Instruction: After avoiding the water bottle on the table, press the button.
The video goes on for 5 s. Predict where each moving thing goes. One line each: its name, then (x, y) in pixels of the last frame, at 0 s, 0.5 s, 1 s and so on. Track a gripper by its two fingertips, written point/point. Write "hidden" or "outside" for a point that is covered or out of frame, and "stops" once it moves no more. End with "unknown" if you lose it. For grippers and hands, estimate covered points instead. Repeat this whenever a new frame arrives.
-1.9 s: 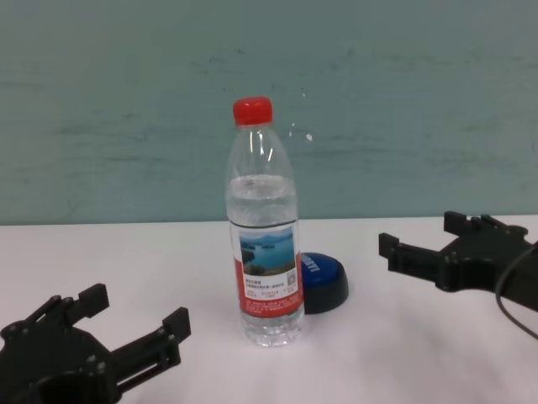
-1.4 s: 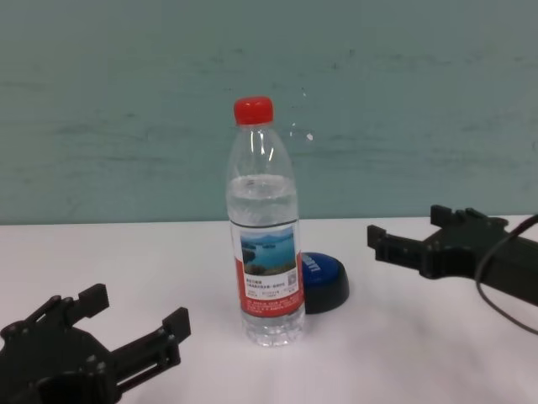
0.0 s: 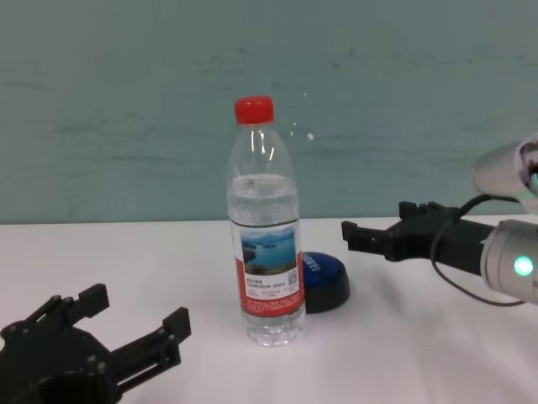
robot's right gripper: (344, 209)/(399, 194) (336, 207)/(391, 192) (323, 210)/(377, 195) (307, 214)/(361, 198) (304, 218)/(359, 201) (307, 221)/(361, 205) (310, 219)/(364, 204) (311, 225)/(365, 210) (315, 238)/(368, 223) (315, 246)/(368, 231) (314, 227)/(367, 212)

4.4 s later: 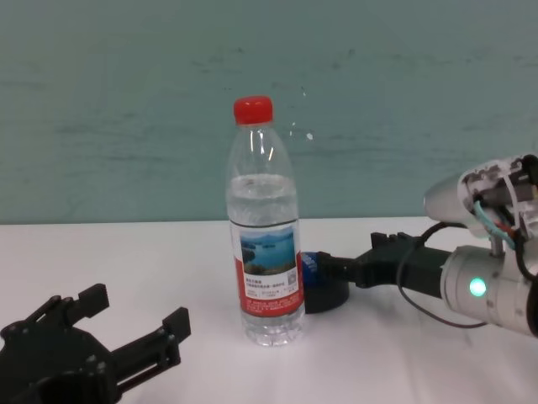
robot's right gripper: (315, 245)/(368, 230) (314, 234)/(367, 219) (318, 189)/(373, 176) (338, 166)/(396, 154) (378, 147)/(438, 135) (420, 130)/(486, 119) (441, 139)/(511, 130) (432, 151)/(504, 146) (406, 176)/(475, 173) (386, 209)/(451, 206) (382, 229)/(446, 225)

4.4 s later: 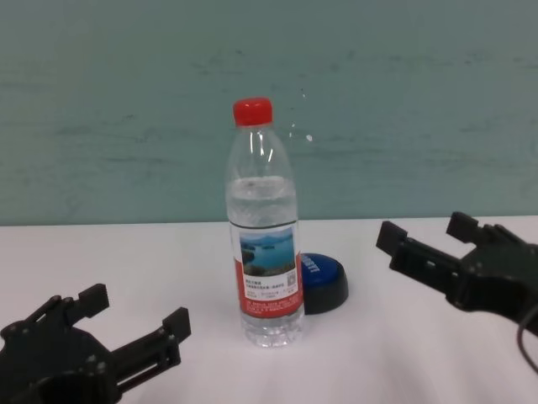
robot's right gripper: (388, 204)/(454, 201) (382, 225)/(447, 222) (379, 241)/(445, 233) (375, 250)/(442, 236) stops

